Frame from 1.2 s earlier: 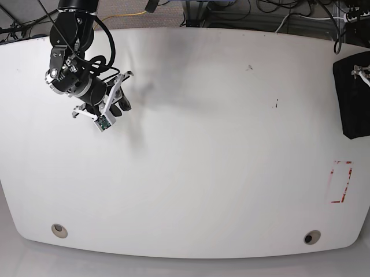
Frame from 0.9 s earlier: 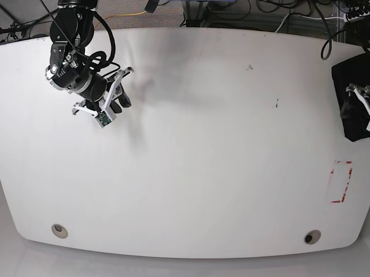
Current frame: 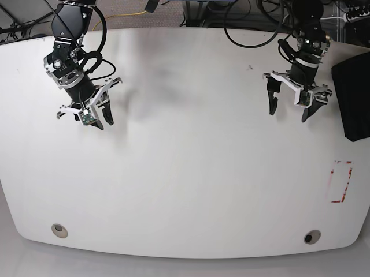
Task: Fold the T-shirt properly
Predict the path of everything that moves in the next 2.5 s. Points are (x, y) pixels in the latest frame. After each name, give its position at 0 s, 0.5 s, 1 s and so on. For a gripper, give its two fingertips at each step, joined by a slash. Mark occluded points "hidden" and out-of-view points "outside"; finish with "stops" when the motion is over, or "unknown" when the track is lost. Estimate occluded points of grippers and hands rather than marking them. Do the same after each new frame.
robot's left gripper: (303, 121)/(276, 115) (286, 75)/(258, 69) (277, 17)/(250, 10) outside outside (268, 4)/(251, 3)
robot's right gripper: (109, 124)/(101, 128) (113, 86)/(105, 89) (119, 29)/(111, 32) outside outside (135, 5)/(129, 5)

